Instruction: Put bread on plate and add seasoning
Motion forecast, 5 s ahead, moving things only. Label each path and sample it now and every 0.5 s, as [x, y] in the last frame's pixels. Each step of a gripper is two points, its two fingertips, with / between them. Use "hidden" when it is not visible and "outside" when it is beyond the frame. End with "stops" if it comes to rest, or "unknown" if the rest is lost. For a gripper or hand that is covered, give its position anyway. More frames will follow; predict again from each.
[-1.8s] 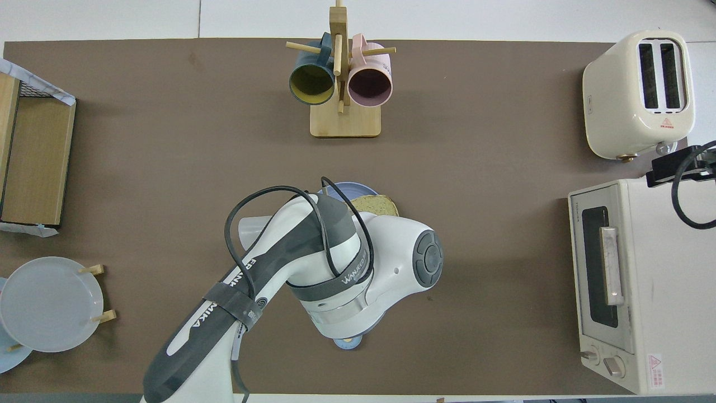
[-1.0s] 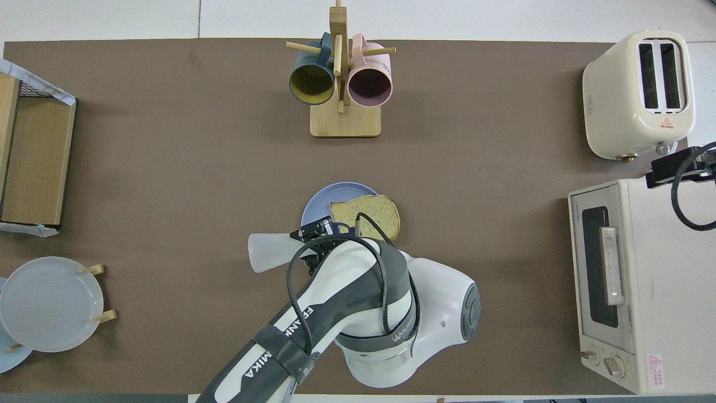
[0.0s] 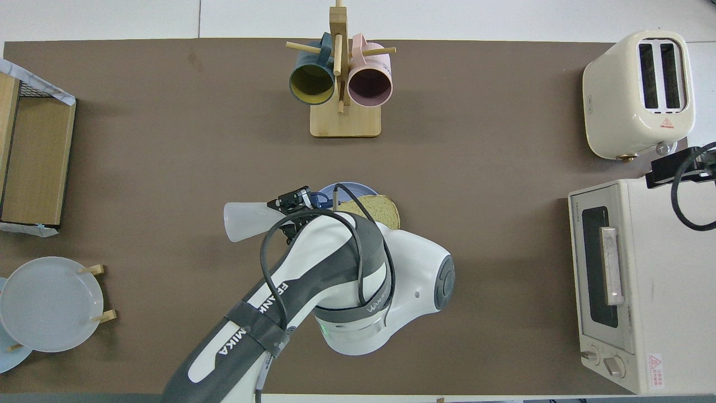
white squeeze bottle with dark blue cap: [272, 215] [250, 197] [289, 221] [313, 251] [284, 246] [261, 236] [290, 251] [283, 237] [253, 210] hidden hidden
robot's left gripper: [276, 220]/[273, 204] [253, 199]/[249, 183] [287, 225]/[285, 209] [315, 260]/[316, 245] [282, 250]/[281, 234] [256, 237]/[253, 222] [286, 251]/[285, 236] [290, 251]/[289, 235] [250, 209]/[246, 194] [231, 186]/[224, 171] [215, 181]/[203, 167]

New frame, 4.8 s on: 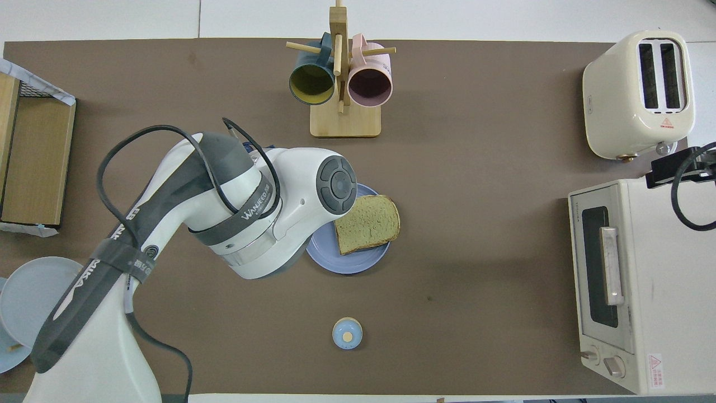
white squeeze bottle with dark blue cap: hidden hidden [168, 171] [179, 166] [185, 159] [183, 152] [192, 151] [199, 146] [207, 140] [211, 137] [215, 135]
robot's left gripper: [219, 180]/[209, 165] [208, 176]/[193, 163] [180, 174]/[160, 163] [196, 160]/[175, 154] [189, 147]/[168, 143] [189, 145]/[169, 142] [200, 146]/[182, 144] [206, 142]/[189, 141] [217, 133]/[201, 132] [218, 129]/[203, 128] [225, 131]/[211, 130]

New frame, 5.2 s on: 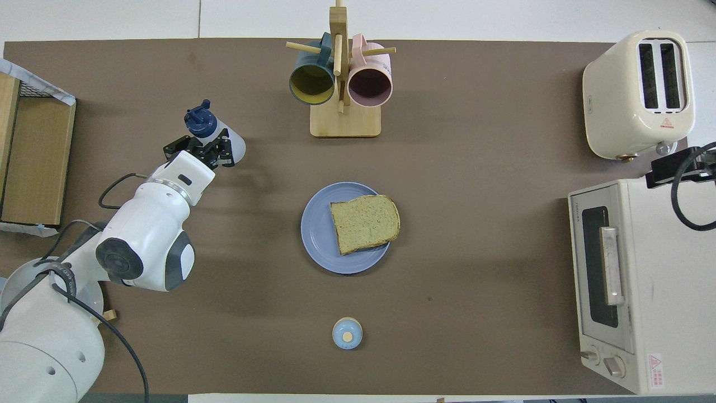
robot's left gripper: [224, 129]/[209, 128] [224, 129]/[207, 128] [231, 135]/[191, 131] [231, 140]/[191, 136] [232, 154]/[193, 151] [225, 163]/[184, 158] [194, 185]/[148, 177] [148, 199]/[93, 188] [97, 217]/[34, 207] [62, 222]/outside [80, 214]/[16, 209]

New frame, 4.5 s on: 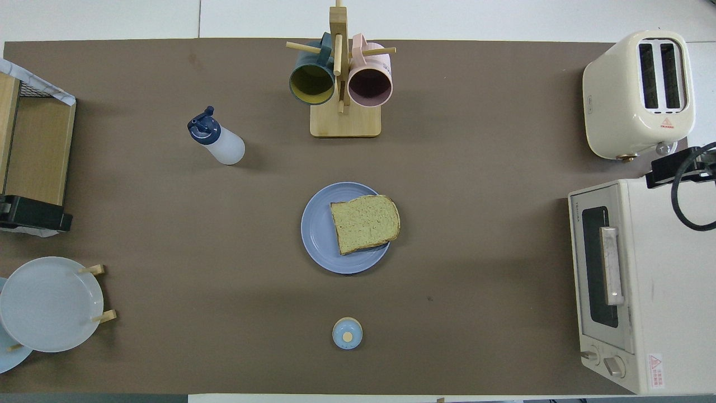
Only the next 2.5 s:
robot's left gripper: [61, 221]/outside [81, 214]/[16, 208] [76, 215]/[10, 210] [84, 210]/[18, 209] [89, 184]/[23, 183] [92, 182]/[27, 181]

